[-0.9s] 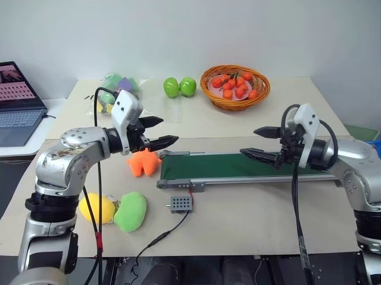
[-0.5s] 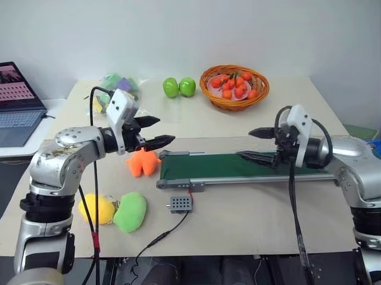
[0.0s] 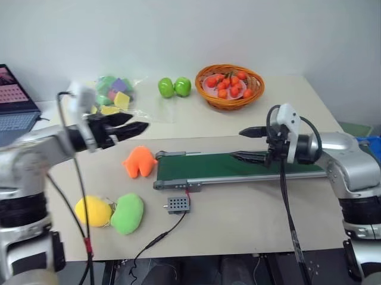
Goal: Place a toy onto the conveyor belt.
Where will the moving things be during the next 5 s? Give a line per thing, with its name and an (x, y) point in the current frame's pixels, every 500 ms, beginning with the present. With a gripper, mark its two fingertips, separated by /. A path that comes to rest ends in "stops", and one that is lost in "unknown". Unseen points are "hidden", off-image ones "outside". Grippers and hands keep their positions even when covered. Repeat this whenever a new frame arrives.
yellow plush toy: (93, 211) (87, 216) (89, 213) (87, 216) (88, 215) (92, 212) (88, 199) (97, 151) (135, 149) (142, 146) (156, 155)
left gripper: (133, 115)/(149, 123) (64, 151)/(70, 151) (47, 195)/(49, 203) (59, 215)/(60, 227) (76, 213)/(77, 226) (83, 205)/(83, 218) (84, 194)/(81, 201) (93, 144)/(91, 150) (137, 146)/(134, 150) (145, 146)/(141, 154) (159, 154)/(155, 163)
right gripper: (239, 133)/(229, 154) (229, 132)/(226, 153) (224, 131)/(222, 154) (226, 126)/(225, 151) (225, 121)/(225, 148) (218, 121)/(219, 150) (219, 122)/(218, 150) (220, 127)/(219, 153) (222, 130)/(219, 154) (221, 131)/(217, 154) (223, 134)/(219, 158)

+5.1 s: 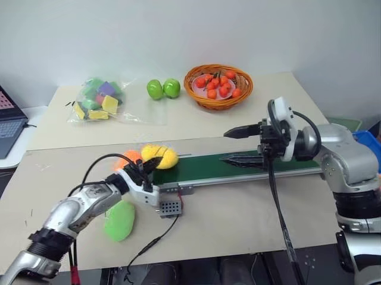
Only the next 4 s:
yellow plush toy: (160, 157) (169, 163) (173, 164) (208, 161) (236, 156) (271, 152) (304, 149) (334, 145) (358, 142)
left gripper: (163, 157)/(158, 164) (171, 164)/(167, 174) (160, 153)/(166, 179) (122, 124)/(140, 148) (157, 140)/(168, 160) (163, 134)/(174, 156) (169, 128)/(180, 150) (173, 119)/(184, 141) (175, 113)/(186, 135)
right gripper: (223, 135)/(219, 159) (228, 134)/(222, 158) (228, 134)/(222, 158) (231, 134)/(226, 157) (255, 133)/(248, 156) (274, 135)/(263, 156) (286, 136)/(272, 156) (287, 133)/(272, 154) (285, 131)/(270, 151)

